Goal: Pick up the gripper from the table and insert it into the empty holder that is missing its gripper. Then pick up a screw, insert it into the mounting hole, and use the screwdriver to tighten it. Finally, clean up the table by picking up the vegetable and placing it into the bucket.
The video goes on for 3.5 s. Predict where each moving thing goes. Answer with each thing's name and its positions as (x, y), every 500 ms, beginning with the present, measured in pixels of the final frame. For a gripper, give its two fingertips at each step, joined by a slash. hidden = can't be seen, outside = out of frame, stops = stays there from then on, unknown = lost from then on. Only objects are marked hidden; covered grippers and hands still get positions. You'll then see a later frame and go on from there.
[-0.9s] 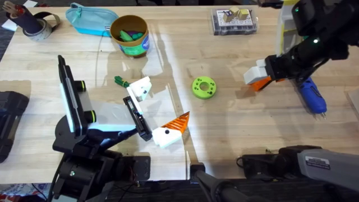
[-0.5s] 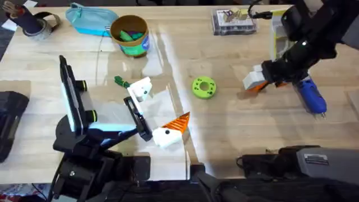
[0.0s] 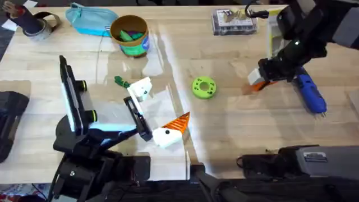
orange gripper finger: (263, 84) (259, 76) (207, 78) (170, 83) (163, 87) (157, 82) (154, 80) (151, 82)
left gripper: (149, 78)/(190, 112) (149, 78)/(190, 112) (149, 78)/(190, 112) (149, 78)/(189, 111) (147, 76)/(188, 109) (141, 74)/(184, 102) (139, 73)/(183, 99) (138, 73)/(183, 98)
right gripper: (256, 91)/(259, 90) (252, 82)/(255, 82) (201, 79)/(204, 82) (165, 82)/(169, 86) (158, 85)/(162, 89) (152, 80)/(156, 85) (149, 78)/(154, 83) (142, 81)/(151, 86)

